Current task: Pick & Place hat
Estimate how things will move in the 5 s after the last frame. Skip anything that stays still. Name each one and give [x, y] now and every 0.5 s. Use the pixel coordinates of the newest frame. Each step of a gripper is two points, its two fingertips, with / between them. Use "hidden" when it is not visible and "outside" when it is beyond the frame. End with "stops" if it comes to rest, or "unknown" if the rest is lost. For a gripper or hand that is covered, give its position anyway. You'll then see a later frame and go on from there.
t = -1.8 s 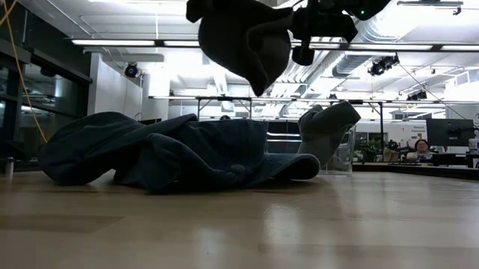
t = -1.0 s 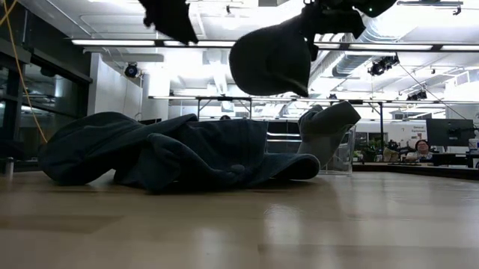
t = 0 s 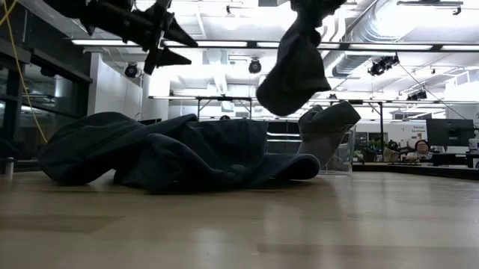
gray baseball cap: [294, 74] [292, 86] [290, 98] [292, 108] [301, 118] [310, 127] [316, 132] [317, 131] stops
gray baseball cap: [326, 134] [326, 134] [326, 134] [328, 135] [333, 137] [337, 138] [340, 139] [342, 139] stops
clear plastic bin: [298, 149] [298, 149] [298, 149] [299, 149] [302, 149] [304, 149] [307, 149] stops
robot's left gripper: [191, 59]/[197, 44] [192, 55]/[196, 37] [192, 55]/[196, 38] [192, 57]/[196, 40] [192, 57]/[196, 39] [192, 57]/[196, 39] [192, 57]/[196, 40] [192, 57]/[196, 39] [191, 59]/[195, 41] [169, 75]/[176, 57] [126, 91]/[138, 75]
robot's right gripper: [284, 38]/[284, 38] [282, 55]/[282, 55] [285, 60]/[285, 60] [292, 68]/[292, 68] [311, 97]/[311, 97] [319, 118]/[319, 118] [334, 116]/[334, 116] [335, 100]/[336, 99] [337, 82]/[341, 85] [342, 59]/[346, 67] [342, 60]/[346, 67]

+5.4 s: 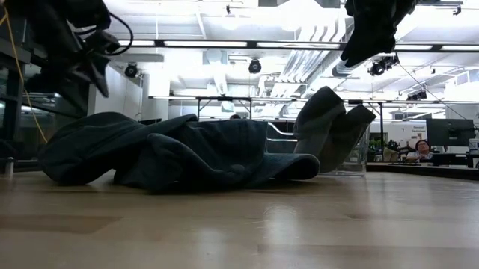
dark teal baseball cap: [109, 145] [109, 145] [107, 145] [107, 135] [112, 117] [114, 110] [119, 101] [126, 90] [124, 85] [120, 80] [130, 60]
robot's left gripper: [88, 108]/[107, 95] [67, 127]/[90, 115] [54, 149]/[80, 136] [78, 145]/[100, 126] [109, 120]/[125, 95] [117, 104]/[125, 88] [123, 88]/[123, 88] [133, 60]/[134, 60] [139, 35]/[139, 35] [142, 33]/[142, 33] [144, 4]/[144, 4]
robot's right gripper: [342, 60]/[346, 67] [343, 60]/[346, 66] [343, 60]/[346, 66] [343, 60]/[346, 66] [343, 60]/[346, 66] [343, 60]/[346, 66] [346, 60]/[348, 66] [353, 45]/[357, 52] stops

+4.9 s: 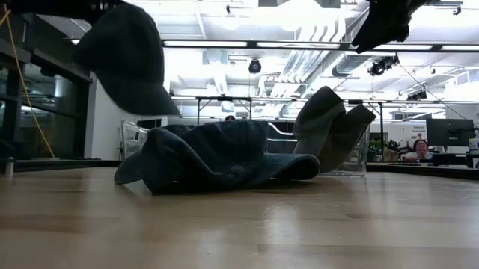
dark teal baseball cap: [127, 60] [144, 62] [158, 69] [161, 84] [156, 101] [155, 116] [156, 122] stops
robot's left gripper: [144, 11]/[144, 11] [150, 1]/[150, 1] [173, 26]/[173, 26] [171, 42]/[171, 42] [167, 60]/[167, 60] [174, 74]/[174, 74] [171, 81]/[171, 81] [165, 87]/[166, 87] [159, 81]/[169, 76] [153, 51]/[161, 40] [144, 35]/[148, 22]
robot's right gripper: [353, 46]/[356, 53] [353, 46]/[356, 53] [353, 46]/[356, 53] [353, 46]/[357, 53] [353, 47]/[357, 53] [353, 47]/[357, 53] [353, 47]/[357, 53] [353, 48]/[357, 54] [354, 47]/[357, 54] [364, 45]/[359, 56] [356, 54]/[348, 74]

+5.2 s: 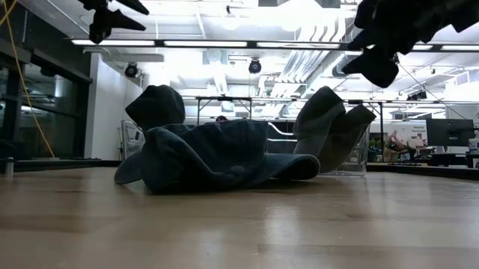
blue denim baseball cap: [195, 157] [195, 157] [195, 157] [195, 157] [195, 157] [195, 157] [194, 157] [190, 151] [187, 129] [215, 84] [225, 36]
blue denim baseball cap: [239, 165] [239, 165] [239, 165] [239, 165] [239, 165] [239, 165] [239, 165] [237, 166] [238, 166] [253, 168] [263, 168]
robot's left gripper: [146, 29]/[149, 15] [139, 37]/[140, 22] [139, 63]/[138, 47] [143, 75]/[143, 60] [143, 77]/[143, 63] [144, 77]/[145, 63] [146, 76]/[147, 62] [147, 74]/[148, 60] [147, 73]/[148, 58] [158, 47]/[158, 29] [168, 8]/outside
robot's right gripper: [347, 50]/[342, 71] [298, 64]/[302, 90] [255, 90]/[265, 117] [250, 98]/[261, 123] [261, 110]/[274, 133] [255, 105]/[267, 128] [244, 116]/[256, 140] [239, 112]/[248, 133] [236, 92]/[236, 93] [237, 27]/[237, 27] outside

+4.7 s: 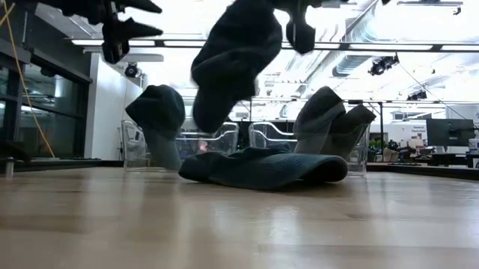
blue denim baseball cap: [234, 60] [219, 21] [230, 24] [238, 30] [244, 32] [247, 35] [248, 34] [248, 34] [246, 31] [243, 24] [245, 19]
robot's left gripper: [162, 31]/[162, 12] outside outside [211, 2]/outside [239, 4]/outside [259, 16]/outside [268, 24]/[270, 8] [264, 30]/[266, 15] [259, 39]/[261, 25] [253, 30]/[255, 16] [245, 31]/[249, 18]
robot's right gripper: outside outside outside outside outside [262, 1]/[262, 1] [262, 1]/[262, 1] [263, 0]/[263, 0] outside outside outside

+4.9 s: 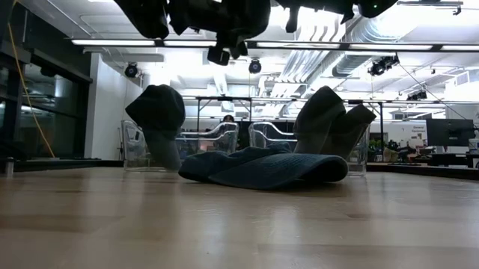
blue denim baseball cap: [244, 19] [249, 15] [256, 7] [259, 4] [259, 7] [258, 8] [254, 20] [244, 29] [226, 43] [206, 69] [195, 86]
robot's left gripper: [247, 34]/[251, 20] [242, 19]/[245, 5] [239, 15]/[241, 1] [243, 14]/outside [245, 13]/outside [244, 5]/[244, 5] [244, 5]/[244, 5] outside [227, 14]/[227, 14] [209, 41]/[209, 41] [199, 54]/[199, 54]
robot's right gripper: outside outside outside outside outside outside outside outside outside/[300, 11] [300, 19]/[301, 34] [299, 32]/[303, 44]

